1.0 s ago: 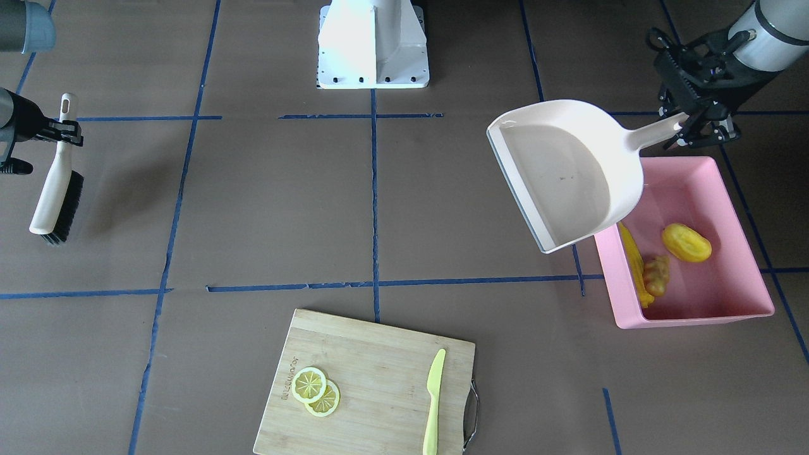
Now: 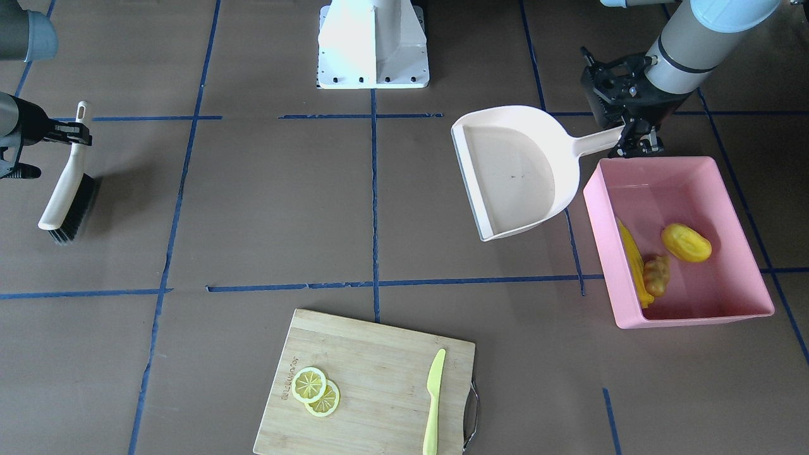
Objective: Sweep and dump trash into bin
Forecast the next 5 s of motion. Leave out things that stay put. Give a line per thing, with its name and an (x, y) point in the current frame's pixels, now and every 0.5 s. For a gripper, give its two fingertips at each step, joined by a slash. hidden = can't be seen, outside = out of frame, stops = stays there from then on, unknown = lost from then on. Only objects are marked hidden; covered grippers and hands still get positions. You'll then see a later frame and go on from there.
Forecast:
white dustpan: (523, 168) (504, 166) (485, 174) (465, 189) (447, 202) (443, 197) stops
robot's left gripper: (612, 155)/(605, 140) (587, 160)/(583, 145) (571, 167)/(568, 152) (535, 177)/(533, 162) (520, 200)/(518, 186) (519, 201)/(517, 187) (509, 193)/(507, 180) (520, 203)/(515, 173) (529, 209)/(520, 173) (564, 211)/(535, 179) (697, 228)/(641, 204)
robot's right gripper: (92, 140)/(76, 140) (98, 141)/(68, 140) (99, 140)/(55, 139) (65, 152)/(20, 149) (56, 157)/(11, 153) (55, 157)/(10, 154) (54, 157)/(9, 154) (54, 157)/(9, 154) (49, 159)/(4, 156) (29, 169)/outside (14, 188)/outside

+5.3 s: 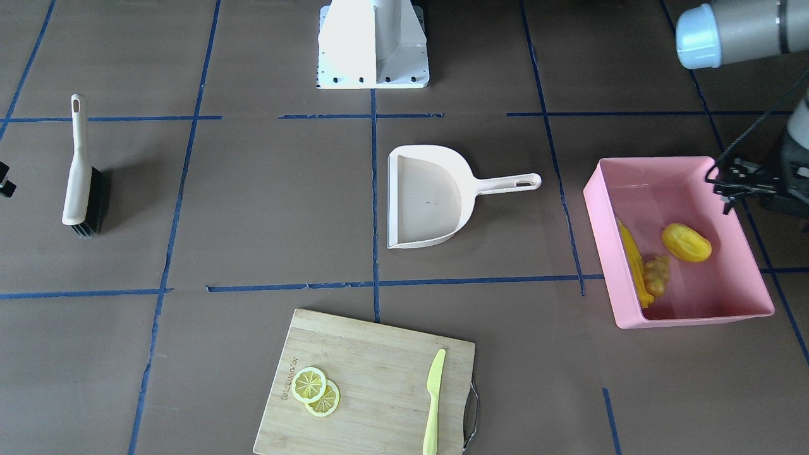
robot's left gripper: (801, 228)/(731, 211) outside outside outside outside outside stops
robot's right gripper: (12, 192)/outside outside outside outside outside outside outside stops

